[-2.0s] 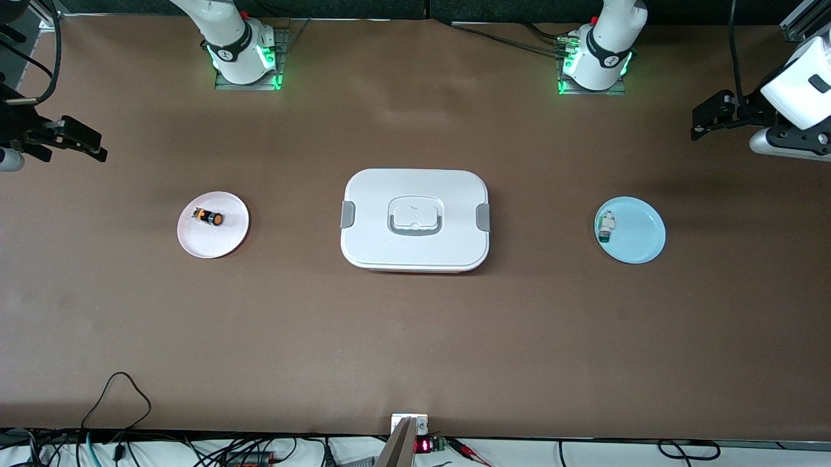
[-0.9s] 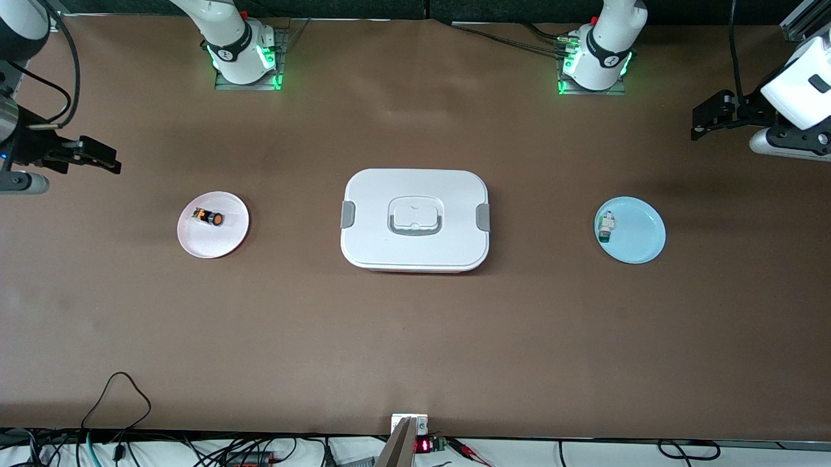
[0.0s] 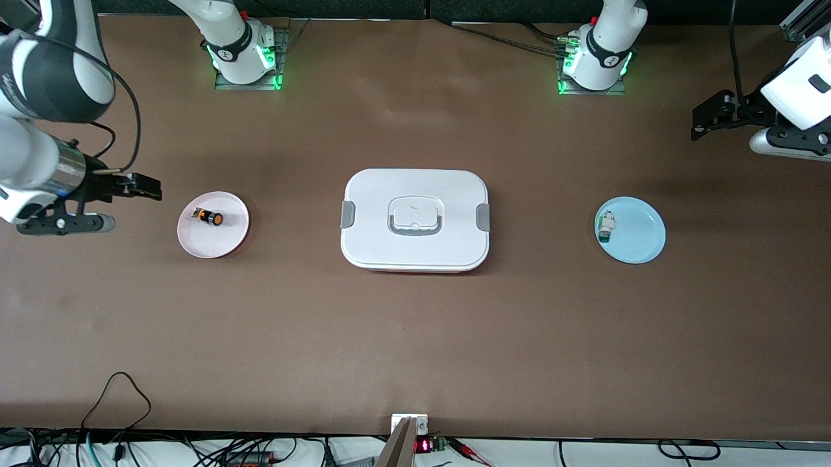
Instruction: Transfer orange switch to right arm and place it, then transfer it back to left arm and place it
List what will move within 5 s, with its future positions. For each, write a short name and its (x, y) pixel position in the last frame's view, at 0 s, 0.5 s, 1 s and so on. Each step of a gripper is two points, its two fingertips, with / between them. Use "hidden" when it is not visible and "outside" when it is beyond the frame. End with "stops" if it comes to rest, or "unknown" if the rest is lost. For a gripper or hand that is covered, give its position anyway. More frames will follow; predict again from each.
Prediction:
robot's right gripper: (112, 198)/(157, 196) (126, 210)/(170, 208) (153, 222)/(193, 221) (163, 226)/(199, 226) (169, 224)/(203, 229) (179, 221)/(212, 226) (184, 218)/(216, 222) (190, 217)/(222, 221) stops

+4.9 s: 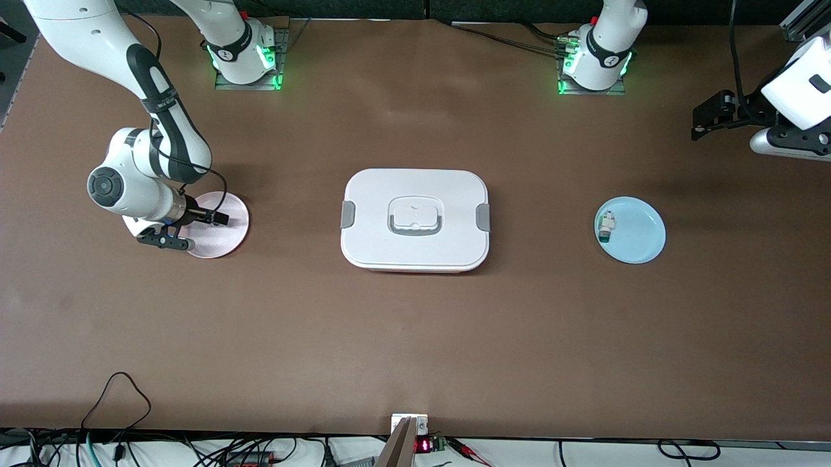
orange and black switch: (208, 217) (212, 216) (214, 215) (202, 218) (183, 205) (158, 191) (154, 188) (152, 186) (183, 193) (234, 182) (265, 185)
robot's right gripper: (193, 216)/(223, 222) (194, 216)/(222, 221) (205, 220)/(228, 221) (190, 227)/(217, 225) (170, 215)/(199, 212) (144, 200)/(176, 195) (128, 199)/(163, 189) (145, 199)/(182, 183) (177, 212)/(210, 187) (236, 205)/(258, 167) (270, 211)/(283, 168)

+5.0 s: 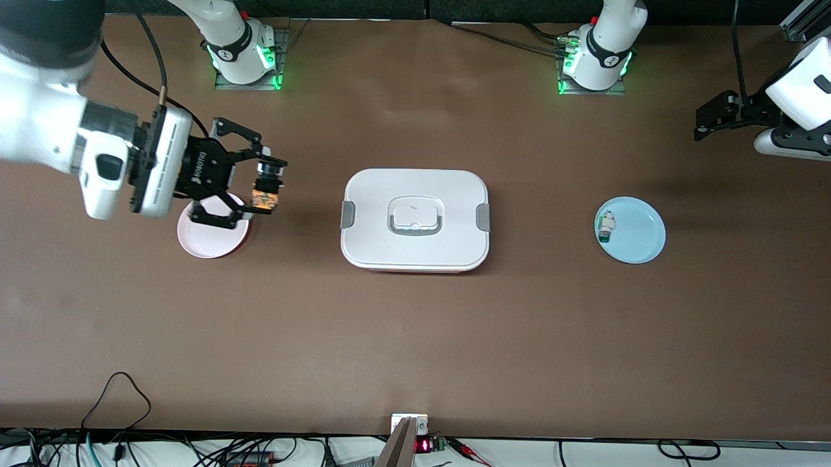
orange and black switch: (266, 185) (317, 184) (368, 182) (414, 180) (444, 179) (449, 183) stops
robot's left gripper: (696, 136)/(753, 142) (649, 118)/(699, 131) (585, 101)/(613, 113) (556, 166)/(561, 164) (522, 195)/(518, 191) (472, 192)/(472, 188) (456, 197)/(457, 192) (442, 198)/(444, 193) stops
robot's right gripper: (272, 211)/(284, 168) (326, 210)/(328, 167) (373, 210)/(370, 168) (433, 198)/(430, 156) (460, 199)/(460, 157) (459, 208)/(461, 166) (459, 209)/(461, 167) (460, 208)/(462, 167) (461, 208)/(463, 167) (460, 209)/(462, 165) (458, 212)/(460, 158)

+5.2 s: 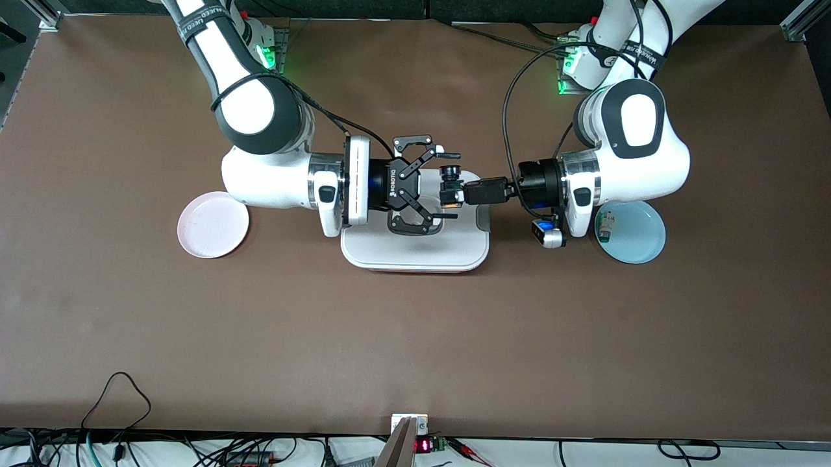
orange and black switch: (451, 187) (453, 172) (532, 167) (583, 171) hidden (647, 232) (644, 233) stops
robot's left gripper: (439, 198)/(440, 196) (438, 182)/(443, 183) (519, 167)/(524, 175) (584, 168)/(588, 181) (620, 200)/(620, 214) (635, 223)/(636, 236) (630, 226)/(631, 238) (628, 227)/(630, 239) (628, 228)/(630, 240) (627, 220)/(633, 245) (639, 215)/(648, 247)
robot's right gripper: (456, 214)/(459, 159) (409, 243)/(416, 190) (351, 261)/(361, 211) (289, 256)/(304, 215) (235, 232)/(260, 211) (181, 195)/(220, 190) (101, 183)/(152, 182) (52, 176)/(103, 181) (63, 167)/(112, 172) (62, 149)/(111, 153) (52, 145)/(103, 147)

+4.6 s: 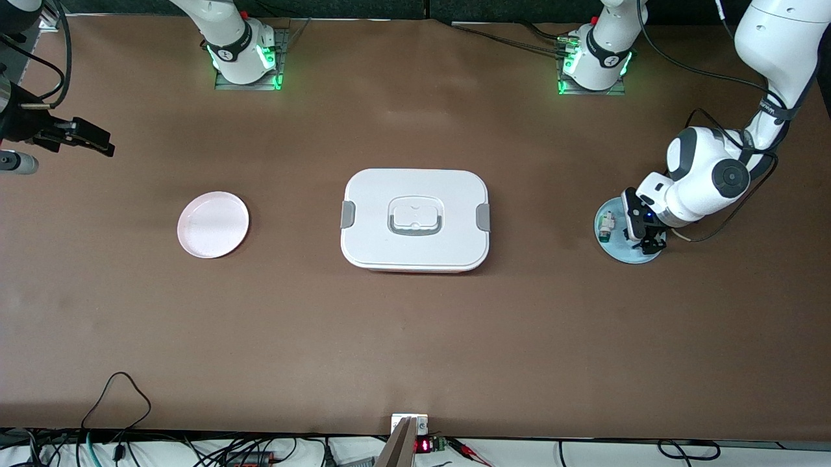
robot's left gripper: (629, 217)/(635, 247) (645, 217)/(656, 250) (651, 205)/(680, 234) (662, 175)/(707, 195) (684, 152)/(737, 159) (687, 134)/(742, 142) (681, 142)/(735, 151) (687, 147)/(740, 157) (696, 145)/(750, 154) stops

